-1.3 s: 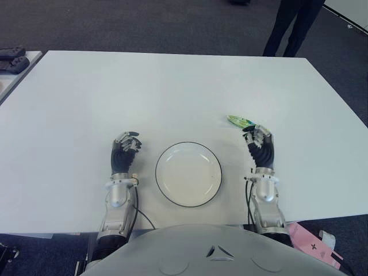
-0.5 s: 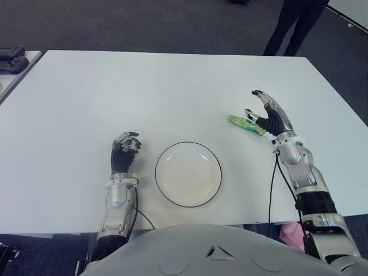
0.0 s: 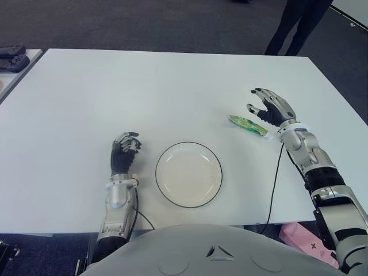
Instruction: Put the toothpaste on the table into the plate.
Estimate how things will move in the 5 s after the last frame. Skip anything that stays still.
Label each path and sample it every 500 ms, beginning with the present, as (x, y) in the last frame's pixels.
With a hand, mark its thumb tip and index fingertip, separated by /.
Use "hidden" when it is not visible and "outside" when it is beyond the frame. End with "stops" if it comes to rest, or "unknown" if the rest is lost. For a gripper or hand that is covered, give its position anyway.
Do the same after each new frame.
green toothpaste tube: (250, 126) (249, 126) (249, 127) (248, 127) (249, 129) (249, 130) (249, 131) (249, 132) (249, 133) (250, 137) (251, 142)
left robot hand: (133, 141)/(139, 135) (132, 143)/(138, 136) (132, 144)/(137, 137) (131, 145)/(137, 138) stops
right robot hand: (248, 105)/(251, 91) (246, 111)/(249, 99) (245, 117)/(247, 107) (244, 122)/(245, 114) (245, 124)/(246, 116) (245, 126)/(247, 117) (245, 126)/(248, 117) (245, 128)/(251, 118) (245, 130)/(254, 118) (244, 133)/(254, 118) (247, 138)/(251, 119)

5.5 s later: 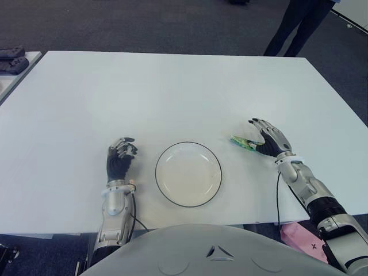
green toothpaste tube: (252, 146) (253, 146) (259, 149) (263, 150) stops
right robot hand: (248, 143)/(248, 121) (250, 143)/(249, 121) (254, 144)/(254, 124) (258, 145)/(255, 124) (262, 135)/(260, 112) (266, 125)/(265, 100) (266, 130)/(262, 108) (265, 136)/(259, 116) (263, 148)/(257, 130) (262, 152)/(256, 135) (263, 153)/(257, 137)

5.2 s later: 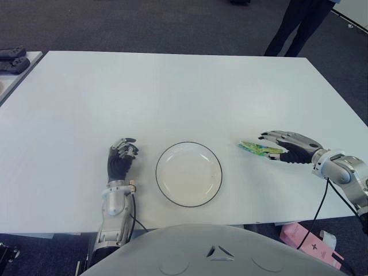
green toothpaste tube: (263, 150) (264, 146) (263, 143) (261, 142) (260, 141) (260, 141) (261, 141) (265, 143) stops
right robot hand: (264, 153)/(258, 138) (272, 149)/(269, 136) (274, 146)/(273, 134) (273, 144)/(272, 132) (272, 143)/(272, 131) (272, 143)/(271, 131) (272, 143)/(269, 132) (276, 141)/(270, 132) (278, 140)/(271, 133) stops

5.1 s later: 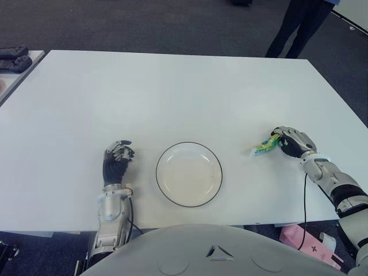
green toothpaste tube: (268, 144) (259, 142) (249, 132) (229, 141) (208, 155) (203, 153) stops
right robot hand: (278, 139)/(271, 134) (270, 138)/(262, 133) (261, 126)/(252, 122) (242, 123)/(232, 121) (221, 124)/(210, 124) (207, 136)/(196, 138) (195, 148)/(186, 151) (193, 154)/(184, 156) (193, 153)/(185, 156) (194, 152)/(187, 154) (195, 152)/(189, 149)

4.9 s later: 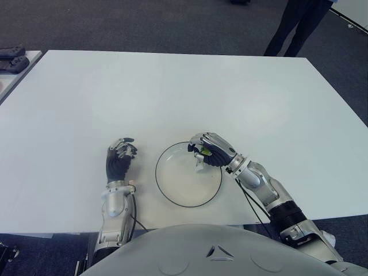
green toothpaste tube: (205, 151) (205, 151) (205, 151) (205, 151) (205, 151) (205, 151) (204, 152) (204, 154) (202, 152) (195, 149) (189, 148)
white plate with dark rim: (189, 174) (189, 174) (189, 174) (189, 174) (189, 174) (189, 174) (189, 175) (191, 178) (191, 175) (183, 172) (179, 175)
right robot hand: (195, 151)/(189, 151) (195, 156)/(188, 140) (202, 155)/(193, 133) (206, 153)/(197, 133) (212, 150)/(204, 130) (217, 163)/(206, 141) (220, 166)/(206, 145) (221, 162)/(205, 146) (219, 161)/(202, 146) (212, 157)/(194, 142) (207, 155)/(189, 141)

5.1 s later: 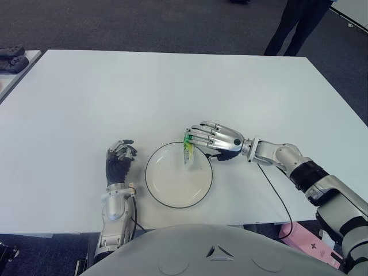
green toothpaste tube: (189, 148) (187, 148) (187, 147) (187, 147) (192, 145) (197, 144) stops
white plate with dark rim: (179, 175) (178, 175) (178, 174) (179, 174) (178, 169) (175, 165) stops
right robot hand: (206, 155)/(188, 141) (204, 154)/(186, 140) (204, 151)/(186, 140) (202, 146)/(187, 139) (203, 144)/(194, 138) (205, 144)/(199, 137) (205, 143)/(200, 137) (206, 143)/(200, 137) (207, 142)/(202, 136) (204, 144)/(201, 135) (204, 148)/(199, 135)

